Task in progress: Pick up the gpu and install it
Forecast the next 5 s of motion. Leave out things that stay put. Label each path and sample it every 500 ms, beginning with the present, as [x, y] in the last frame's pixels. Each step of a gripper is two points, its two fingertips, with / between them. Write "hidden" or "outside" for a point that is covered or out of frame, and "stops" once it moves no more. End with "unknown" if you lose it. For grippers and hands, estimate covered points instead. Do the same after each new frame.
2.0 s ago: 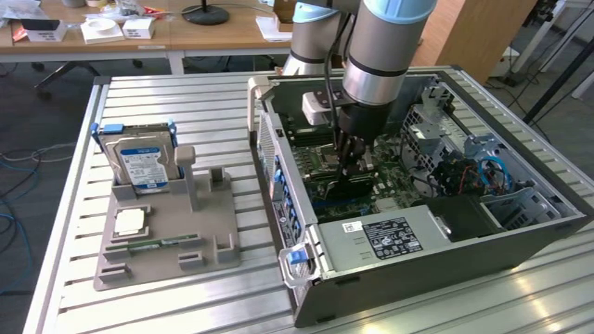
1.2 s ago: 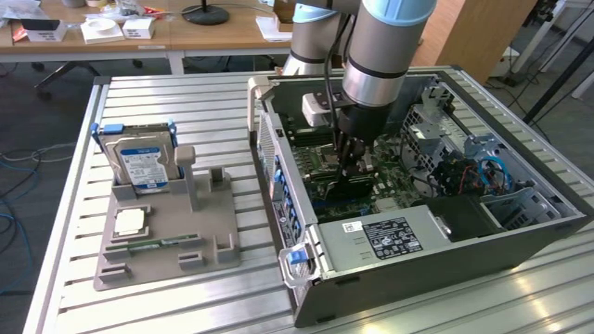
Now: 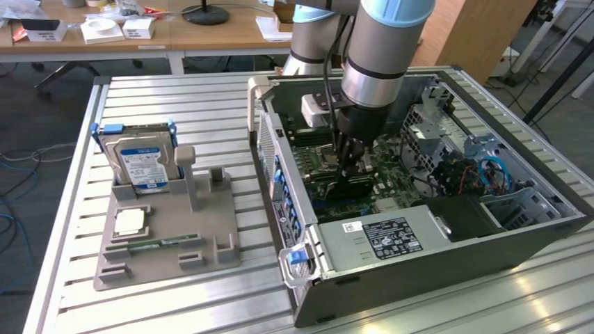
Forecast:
gripper: [341, 180]/[341, 181] [340, 181]/[340, 181] [340, 181]/[340, 181] [340, 181]/[340, 181] [340, 181]/[340, 181] [341, 179]/[341, 179] [342, 176]/[342, 176] [343, 172]/[343, 172] [345, 166]/[345, 166] [347, 158]/[347, 159] [350, 151]/[350, 151]

